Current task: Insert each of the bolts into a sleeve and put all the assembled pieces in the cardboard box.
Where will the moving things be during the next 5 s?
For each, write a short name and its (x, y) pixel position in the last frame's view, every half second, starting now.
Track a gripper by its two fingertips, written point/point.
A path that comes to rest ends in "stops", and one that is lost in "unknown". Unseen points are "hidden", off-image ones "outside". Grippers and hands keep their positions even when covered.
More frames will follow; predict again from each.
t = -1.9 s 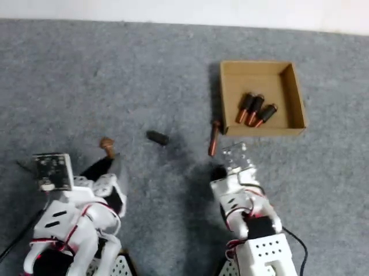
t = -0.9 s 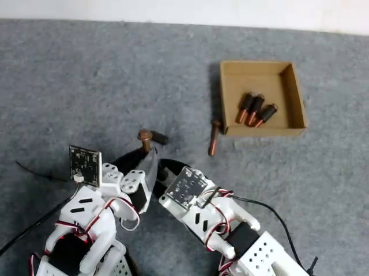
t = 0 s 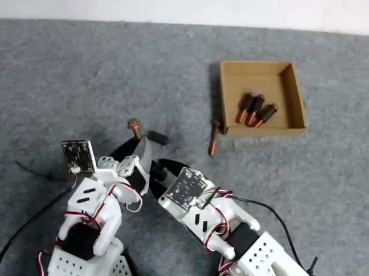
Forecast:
copper bolt: (138, 135) (137, 131) (140, 138) (143, 143) (143, 141) (143, 139) (148, 141) (152, 144) (159, 148) (164, 150) (161, 148)
black sleeve: (159, 173) (159, 174) (159, 175) (163, 172) (165, 169) (163, 175) (163, 176) (164, 177) (169, 169) (172, 162) (171, 161)
left gripper: (136, 138)/(145, 136) (135, 133)/(144, 132) (138, 141)/(147, 139) (141, 146)/(149, 144) (141, 144)/(150, 142) (141, 142)/(150, 140) (145, 144)/(155, 142) (149, 146)/(159, 144) (156, 149)/(165, 148) (161, 151)/(170, 149) (159, 149)/(168, 147)
right gripper: (152, 175)/(160, 161) (151, 175)/(161, 163) (152, 176)/(161, 164) (156, 173)/(166, 162) (157, 171)/(168, 159) (156, 175)/(167, 166) (157, 177)/(167, 167) (159, 178)/(168, 167) (164, 170)/(173, 161) (167, 164)/(177, 155) (167, 162)/(176, 154)

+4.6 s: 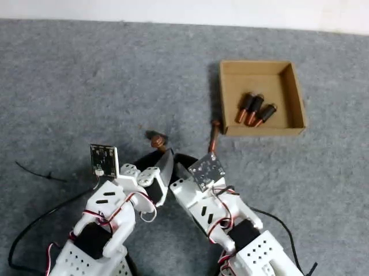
copper bolt: (164, 150) (161, 147) (178, 152) (188, 147) (199, 143) (214, 127) (230, 101) (247, 76) hidden hidden hidden
black sleeve: (172, 162) (171, 161) (178, 154) (188, 147) (198, 142) (213, 125) (230, 99) (247, 74) hidden hidden hidden
left gripper: (161, 151)/(170, 149) (159, 148)/(168, 147) (149, 151)/(189, 147) (132, 143)/(159, 132) (123, 145)/(134, 140) (120, 152)/(125, 152) (117, 157)/(122, 157) (114, 162)/(119, 162) stops
right gripper: (167, 163)/(176, 155) (167, 162)/(176, 154) (174, 155)/(186, 148) (182, 149)/(195, 143) (191, 143)/(205, 139) (206, 126)/(220, 123) (224, 101)/(236, 99) (242, 76)/(253, 75) (233, 93)/(245, 92) (228, 98)/(242, 97) (211, 97)/(227, 94)

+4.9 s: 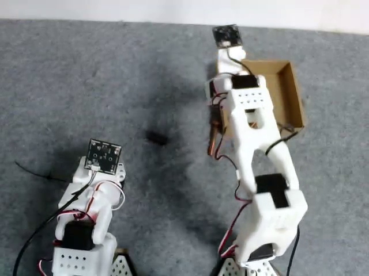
black sleeve: (157, 137) hidden hidden hidden hidden hidden (224, 126) (229, 150) (232, 149) (245, 143) (254, 140)
left gripper: (114, 162)/(119, 162) (111, 161)/(115, 161) (110, 160)/(114, 160) (110, 160)/(114, 160) (110, 160)/(114, 160) (110, 160)/(114, 160) (110, 160)/(114, 160) (110, 159)/(115, 159) (111, 133)/(116, 134) (152, 119)/(159, 123) (192, 126)/(204, 132)
right gripper: (223, 92)/(239, 90) (167, 119)/(181, 111) (143, 137)/(159, 125) (148, 141)/(161, 131) (167, 138)/(178, 130) (192, 133)/(204, 127) (217, 128)/(230, 124) (222, 151)/(235, 148) (225, 150)/(239, 147) (238, 142)/(252, 142) (246, 140)/(261, 140)

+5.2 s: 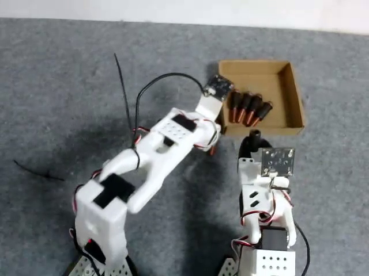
copper bolt: (214, 138) (213, 137) (214, 138) (215, 138) hidden (202, 105) (203, 75) (162, 69) (115, 107) (116, 146) (131, 139)
black sleeve: (255, 140) (255, 140) (255, 140) (255, 140) (255, 140) (255, 140) (255, 140) (255, 140) (255, 140) (255, 140) (247, 140)
left gripper: (201, 130)/(214, 137) (204, 132)/(219, 138) (206, 133)/(221, 138) (213, 132)/(225, 136) (214, 122)/(223, 126) (202, 105)/(210, 108) (199, 72)/(208, 75) (157, 65)/(169, 68) (111, 106)/(122, 108) (113, 144)/(124, 146) (127, 137)/(137, 139)
right gripper: (247, 140)/(261, 140) (247, 140)/(261, 140) (247, 140)/(261, 140) (247, 140)/(261, 140) (247, 140)/(261, 140) (247, 140)/(261, 140) (247, 140)/(261, 140) (247, 140)/(261, 140) (247, 140)/(261, 140) (247, 140)/(261, 140) (238, 141)/(253, 140)

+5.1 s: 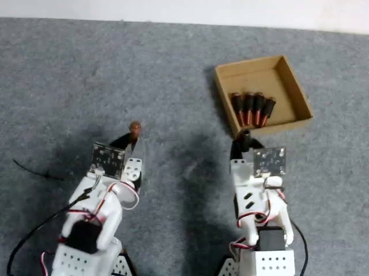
copper bolt: (134, 136) (141, 135) (165, 125) (169, 130) (172, 138) (176, 146) (181, 152) (193, 154) (203, 150) (220, 143) (229, 140)
black sleeve: (244, 140) (226, 139) (198, 147) (186, 154) (185, 155) (184, 157) (185, 157) (192, 154) (202, 149) (219, 143) (229, 139)
left gripper: (130, 133)/(140, 135) (138, 134)/(148, 136) (160, 122)/(172, 124) (158, 122)/(172, 122) (163, 132)/(176, 132) (168, 141)/(181, 141) (170, 147)/(189, 150) (163, 144)/(202, 157) (141, 134)/(173, 134) (140, 133)/(144, 133) (125, 129)/(129, 129)
right gripper: (236, 141)/(251, 140) (219, 139)/(234, 137) (192, 150)/(206, 144) (179, 156)/(193, 148) (179, 158)/(192, 150) (178, 160)/(190, 151) (179, 160)/(191, 151) (185, 155)/(198, 147) (195, 150)/(209, 143) (212, 143)/(227, 138) (221, 138)/(236, 135)

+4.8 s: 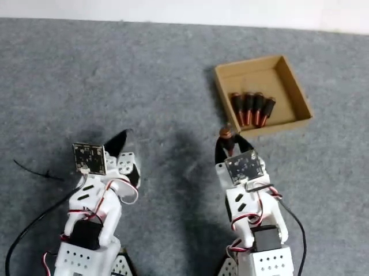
copper bolt: (228, 141) (232, 137) (234, 107) (257, 108) (259, 108) (241, 108) stops
black sleeve: (227, 140) (232, 136) (234, 106) (258, 106) (260, 104) (241, 102) stops
left gripper: (126, 129)/(131, 130) (123, 128)/(127, 128) (123, 128)/(127, 128) (123, 128)/(127, 128) (123, 128)/(127, 128) (123, 128)/(127, 128) (123, 128)/(127, 129) (123, 130)/(127, 130) (122, 132)/(126, 132) (119, 160)/(123, 160) (115, 187)/(120, 188)
right gripper: (220, 140)/(235, 136) (224, 135)/(239, 133) (227, 108)/(242, 106) (251, 106)/(265, 108) (253, 104)/(266, 107) (233, 105)/(249, 105) (227, 114)/(253, 112) (228, 137)/(251, 135) (228, 160)/(249, 158) (228, 173)/(246, 171) (228, 186)/(243, 184)

